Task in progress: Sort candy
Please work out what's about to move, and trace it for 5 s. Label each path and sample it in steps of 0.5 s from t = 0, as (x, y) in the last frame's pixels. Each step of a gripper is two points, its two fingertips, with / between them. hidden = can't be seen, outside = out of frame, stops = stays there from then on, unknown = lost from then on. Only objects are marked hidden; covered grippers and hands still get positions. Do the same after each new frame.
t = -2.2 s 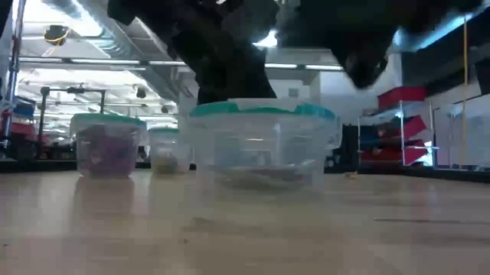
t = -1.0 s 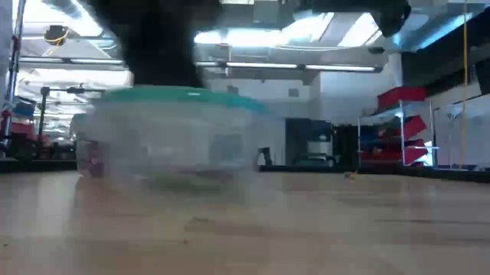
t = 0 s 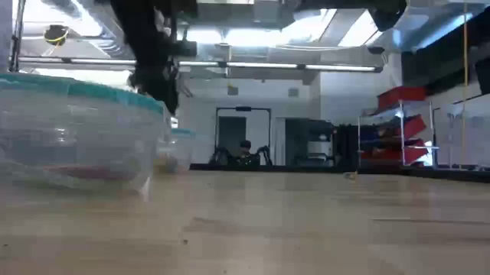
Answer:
small clear tub of colorful candy: (168, 152) (185, 139) (201, 126) (221, 120) (256, 141) (281, 149) (301, 142) (320, 141) (334, 142) (326, 141) (307, 141)
small teal-rimmed lid with latches: (170, 132) (185, 119) (200, 105) (219, 97) (256, 109) (281, 112) (303, 90) (321, 85) (334, 85) (327, 84) (310, 82)
robot's left gripper: (178, 105)/(175, 113) (174, 133)/(171, 141) (180, 135)/(180, 136) (222, 84)/(222, 84) (263, 21)/(263, 21) (275, 120)/(276, 120) (331, 56)/(331, 55) (326, 111)/(326, 111) (333, 146)/(333, 146) (336, 122)/(336, 122) (305, 69)/(305, 69)
robot's right gripper: outside (315, 3)/(315, 3) (315, 2)/(315, 2) outside outside (388, 90)/(388, 90) (453, 103)/(439, 115) (389, 143)/(371, 153) (366, 102)/(350, 120) outside/(419, 52) (401, 149)/(386, 144)

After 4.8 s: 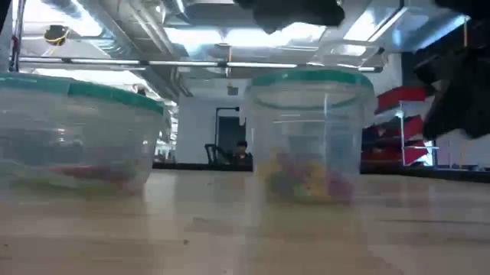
small clear tub of colorful candy: (309, 141) (304, 141) (300, 142) (296, 142) (298, 141) (300, 141) (301, 142) (318, 142) (349, 142) (353, 142) (326, 143)
small teal-rimmed lid with latches: (312, 81) (306, 83) (301, 86) (296, 88) (299, 86) (303, 88) (305, 91) (322, 89) (350, 86) (354, 85) (325, 89)
robot's left gripper: (343, 28)/(343, 28) (282, 93)/(282, 93) (315, 78)/(315, 78) (295, 102)/(295, 102) (294, 118)/(294, 118) (290, 134)/(290, 134) (314, 35)/(314, 35) (284, 91)/(284, 91) (271, 83)/(271, 83) (332, 61)/(332, 61) (341, 73)/(341, 73)
robot's right gripper: (478, 134)/(435, 136) (339, 138)/(334, 136) (440, 134)/(409, 140) (407, 146)/(384, 157) (352, 148)/(340, 153) (392, 8)/(348, 49) outside/(331, 17) (313, 96)/(311, 105) outside/(338, 18) outside/(449, 100) (481, 89)/(452, 99)

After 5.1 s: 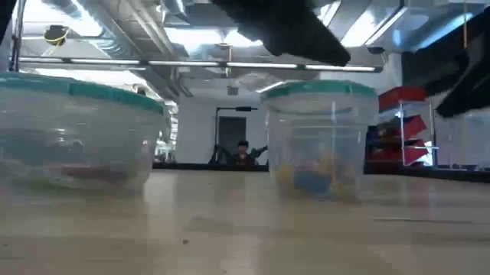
small clear tub of colorful candy: (319, 143) (333, 143) (331, 142) (325, 140) (326, 140) (332, 145) (338, 150) (336, 150) (327, 150) (324, 150) (311, 148)
small teal-rimmed lid with latches: (318, 90) (334, 91) (331, 90) (322, 88) (320, 92) (329, 104) (338, 115) (336, 115) (328, 114) (324, 113) (311, 110)
robot's left gripper: (347, 63)/(347, 63) (336, 121)/(336, 121) (330, 136)/(330, 136) (336, 84)/(336, 84) (284, 119)/(284, 119) (335, 37)/(335, 37) (320, 79)/(321, 79) (323, 116)/(323, 116) (307, 111)/(307, 111) (308, 109)/(308, 109) (305, 112)/(305, 112)
robot's right gripper: (487, 105)/(454, 113) (420, 124)/(393, 139) (408, 110)/(374, 127) (437, 135)/(390, 152) (379, 131)/(369, 135) (387, 121)/(386, 122) (391, 128)/(389, 128) (371, 141)/(374, 138) (409, 129)/(401, 134) (356, 145)/(360, 141) (389, 125)/(372, 132)

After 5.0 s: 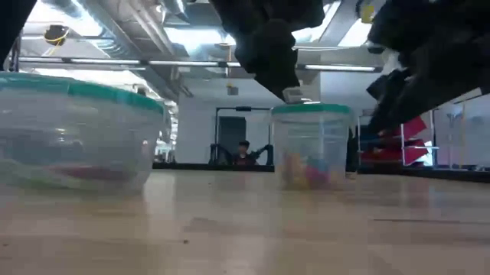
small clear tub of colorful candy: (311, 148) (319, 148) (327, 148) (334, 148) (336, 148) (333, 147) (328, 145) (320, 146) (310, 145) (306, 144) (306, 144)
small teal-rimmed lid with latches: (311, 110) (319, 109) (327, 108) (334, 107) (336, 106) (334, 103) (329, 100) (321, 92) (306, 73) (290, 87) (281, 129)
robot's left gripper: (305, 112)/(305, 112) (305, 114)/(305, 114) (310, 114)/(310, 114) (325, 123)/(325, 123) (321, 127)/(321, 127) (321, 116)/(321, 116) (322, 71)/(322, 71) outside outside outside outside
robot's right gripper: (389, 125)/(372, 132) (351, 137)/(350, 136) (405, 127)/(386, 135) (381, 152)/(365, 155) (415, 59)/(376, 83) (406, 74)/(377, 61) (357, 102)/(341, 86) (340, 72)/(339, 72) (311, 6)/(311, 5) (278, 24)/(278, 24) (257, 120)/(257, 119)

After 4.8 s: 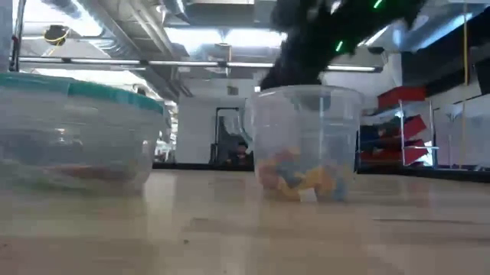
small teal-rimmed lid with latches: (282, 122) (280, 138) (278, 154) (277, 167) stops
small orange candy: hidden hidden hidden hidden hidden hidden (345, 38) (335, 75) hidden hidden hidden
robot's right gripper: (261, 84)/(261, 84) (257, 135)/(256, 129) (333, 129)/(334, 123) (348, 172)/(362, 170) (346, 184)/(354, 182) (347, 148)/(347, 148) (347, 29)/(347, 29) (321, 67)/(315, 73) (331, 80)/(319, 74) (315, 156)/(304, 146) (294, 190)/(286, 181)

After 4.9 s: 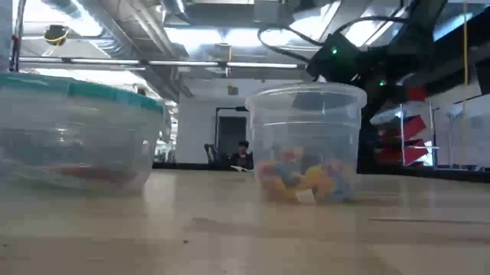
small teal-rimmed lid with latches: (277, 167) (291, 157) (309, 162) (328, 168) (327, 128) (326, 87) (339, 139) (329, 178) hidden hidden hidden
robot's right gripper: (294, 185)/(285, 175) (298, 189)/(297, 188) (322, 101)/(322, 101) (315, 174)/(309, 167) (302, 192)/(302, 191) (322, 134)/(322, 134) outside (355, 72)/(353, 72) (370, 178)/(346, 156) (344, 194)/(326, 173) (329, 189)/(329, 188)

